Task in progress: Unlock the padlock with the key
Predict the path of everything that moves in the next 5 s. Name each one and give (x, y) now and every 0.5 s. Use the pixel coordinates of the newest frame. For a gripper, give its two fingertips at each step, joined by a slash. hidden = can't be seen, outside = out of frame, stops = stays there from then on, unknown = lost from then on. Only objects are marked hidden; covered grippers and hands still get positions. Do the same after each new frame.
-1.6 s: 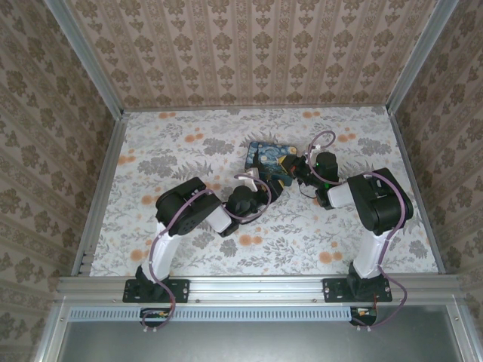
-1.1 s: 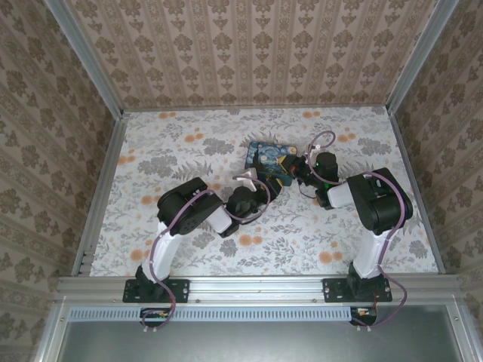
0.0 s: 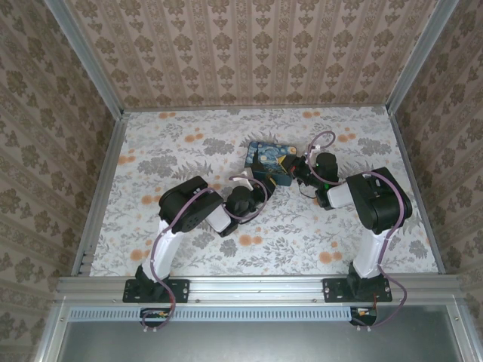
blue Starry Night tin box: (270, 163) (271, 162) (271, 161) (270, 164) (270, 168) (270, 173) (271, 176) stops
robot's left gripper: (269, 183)/(273, 181) (271, 181)/(275, 179) (273, 180)/(274, 179) (270, 182)/(271, 182) (267, 188)/(268, 188) (267, 194)/(268, 193) (268, 196)/(268, 196) stops
robot's right gripper: (279, 160)/(279, 160) (279, 160)/(279, 160) (279, 159)/(279, 159) (283, 164)/(283, 164) (281, 197)/(282, 197) (280, 212)/(281, 212) (280, 210)/(281, 210) (280, 204)/(280, 204) (278, 205)/(279, 205) stops

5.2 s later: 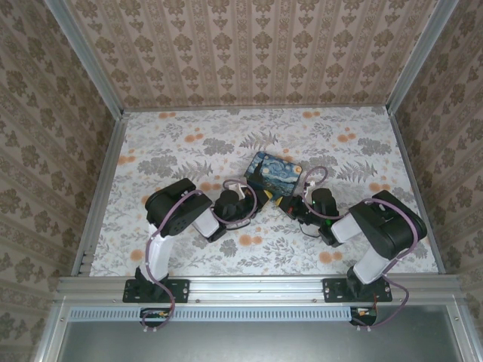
robot's right gripper: (276, 201)/(277, 201) (276, 200)/(276, 201) (284, 197)/(284, 197) (286, 199)/(286, 199) (282, 207)/(282, 208) (285, 206)/(285, 207) (284, 205)/(285, 205) stops

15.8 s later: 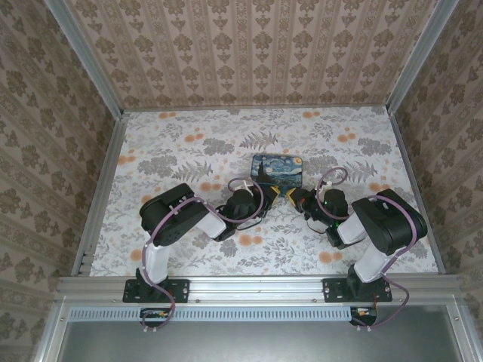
robot's left gripper: (278, 193)/(279, 192) (280, 190)/(280, 190) (281, 186)/(281, 186) (282, 187)/(282, 186) (282, 189)/(282, 188) (284, 185)/(284, 184) stops

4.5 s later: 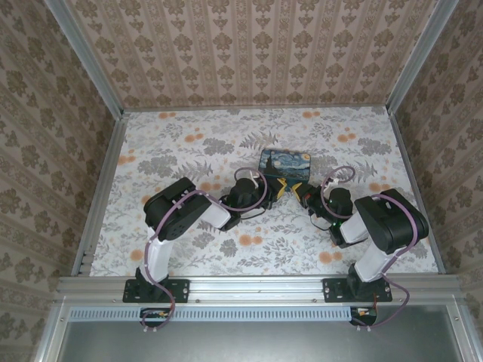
robot's right gripper: (293, 186)/(293, 187) (292, 187)/(292, 187) (291, 191)/(291, 192) (291, 192)/(291, 192) (291, 191)/(291, 191) (292, 188)/(292, 188) (291, 186)/(291, 187) (292, 184)/(292, 185) (286, 182)/(289, 194) (292, 194)/(301, 201) (281, 207)/(292, 205)

